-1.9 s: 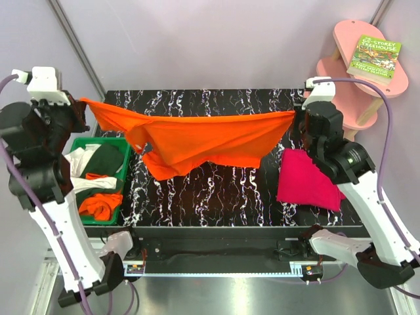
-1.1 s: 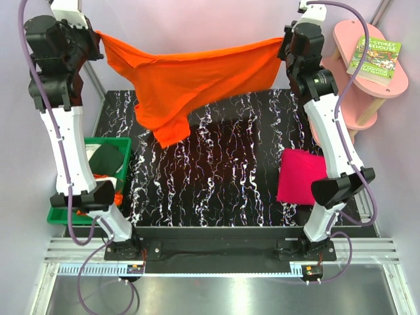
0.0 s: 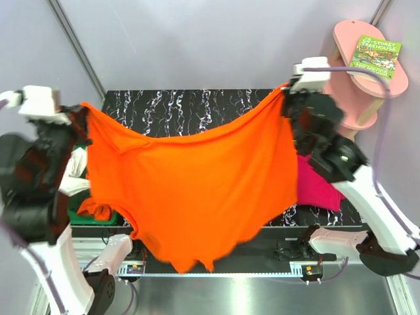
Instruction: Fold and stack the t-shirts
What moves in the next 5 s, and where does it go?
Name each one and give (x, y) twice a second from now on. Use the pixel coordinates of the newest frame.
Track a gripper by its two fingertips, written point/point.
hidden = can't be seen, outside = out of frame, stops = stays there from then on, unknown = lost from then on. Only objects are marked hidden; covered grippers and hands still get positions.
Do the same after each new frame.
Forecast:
orange t-shirt: (196, 182) (207, 187) (204, 162) (200, 146) (199, 145) (199, 147) (199, 151) stops
robot's left gripper: (86, 102)/(86, 102) (133, 121)/(133, 121) (143, 101)/(143, 101) (146, 89)/(146, 89) (146, 101)/(146, 101) (140, 101)/(140, 101) (143, 123)/(143, 123) (143, 128)/(143, 128) (143, 132)/(143, 132) (142, 138)/(143, 138) (134, 125)/(154, 126)
robot's right gripper: (290, 85)/(290, 85) (277, 119)/(277, 119) (267, 111)/(267, 111) (269, 99)/(269, 99) (268, 107)/(268, 107) (272, 111)/(272, 111) (273, 124)/(273, 124) (271, 129)/(271, 129) (270, 135)/(270, 135) (271, 137)/(271, 137) (262, 122)/(273, 125)

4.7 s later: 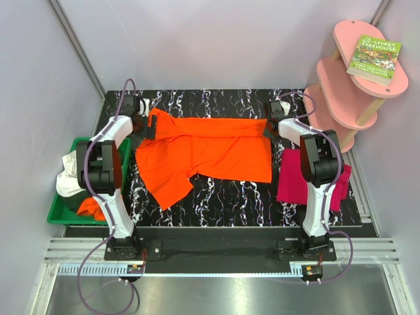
robot's left gripper: (134, 137)/(152, 138) (146, 109)/(164, 111) (156, 128)/(170, 130) (150, 128)/(166, 130) (145, 117)/(164, 118) (146, 143)/(165, 145) (151, 160)/(168, 164) (147, 170)/(164, 174) (149, 135)/(168, 138) (156, 131)/(172, 134) (148, 126)/(163, 127)
robot's right gripper: (269, 136)/(273, 137) (258, 107)/(260, 107) (256, 127)/(256, 127) (258, 126)/(258, 126) (256, 123)/(261, 125) (241, 148)/(245, 148) (245, 171)/(249, 172) (249, 172)/(253, 173) (239, 149)/(243, 149) (215, 142)/(217, 142) (189, 134)/(194, 134)

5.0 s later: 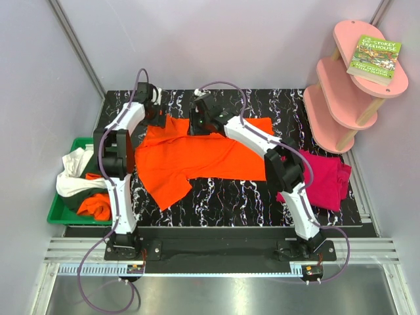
robot's left gripper: (148, 126)/(163, 127) (149, 132)/(163, 133) (149, 132)/(163, 134) stops
robot's right gripper: (188, 134)/(194, 134) (172, 148)/(179, 146) (170, 148)/(179, 147) (169, 145)/(177, 144) (168, 143)/(176, 142) (173, 147)/(182, 146) (166, 135)/(177, 134) (170, 140)/(178, 139) (171, 141)/(177, 140) (172, 147)/(180, 147) (170, 144)/(177, 143)

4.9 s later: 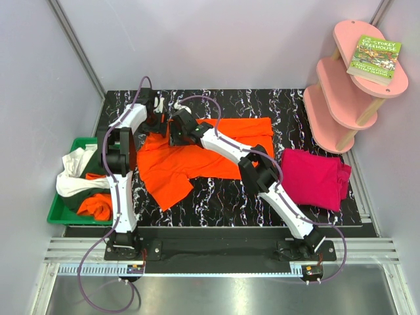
robot's left gripper: (150, 135)/(165, 137) (150, 135)/(165, 137) (150, 135)/(165, 137) (150, 135)/(165, 137) (150, 135)/(165, 137) (151, 135)/(166, 136) (151, 135)/(166, 137) (151, 135)/(166, 136) (147, 135)/(162, 136) (144, 135)/(160, 136) (140, 134)/(158, 135)
robot's right gripper: (170, 144)/(177, 143) (169, 144)/(177, 144) (172, 143)/(175, 143) (174, 144)/(174, 144) (175, 147)/(175, 147) (176, 150)/(176, 150) (174, 158)/(180, 158) (200, 127)/(205, 127) (243, 129)/(246, 129) (249, 127)/(252, 128) (250, 127)/(256, 129)

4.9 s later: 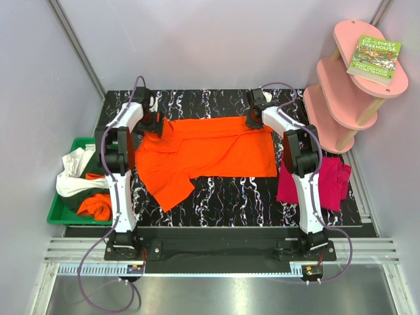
robot's left gripper: (143, 135)/(159, 136) (129, 117)/(149, 118) (135, 156)/(154, 160) (119, 153)/(143, 155) (132, 158)/(153, 160) (132, 148)/(153, 149) (131, 149)/(152, 149) (131, 149)/(152, 149) (130, 140)/(153, 135) (151, 180)/(171, 169) (155, 194)/(172, 180)
robot's right gripper: (251, 127)/(253, 128) (246, 113)/(255, 115) (238, 155)/(247, 155) (234, 169)/(243, 169) (252, 170)/(262, 170) (259, 170)/(270, 170) (250, 162)/(261, 160) (252, 159)/(265, 157) (252, 162)/(265, 158) stops

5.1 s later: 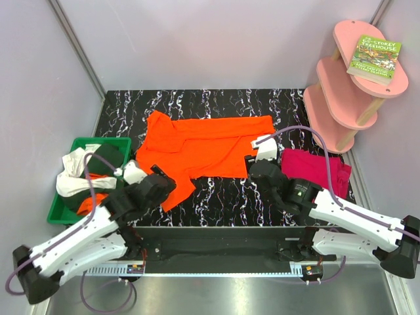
robot's left gripper: (156, 196)/(173, 181) (165, 197)/(176, 188) (157, 212)/(168, 198) (163, 211)/(168, 205) (168, 207)/(168, 207) (172, 199)/(172, 199) (171, 196)/(171, 196) (171, 196)/(171, 196) (171, 197)/(171, 197) (171, 197)/(171, 197) (175, 179)/(175, 179)
robot's right gripper: (251, 164)/(266, 160) (250, 165)/(265, 161) (249, 166)/(263, 162) (248, 167)/(263, 163) (250, 169)/(262, 167) (266, 180)/(275, 182) (262, 175)/(272, 178) (267, 173)/(277, 177) (271, 172)/(274, 174) (272, 176)/(272, 176) (276, 170)/(276, 170)

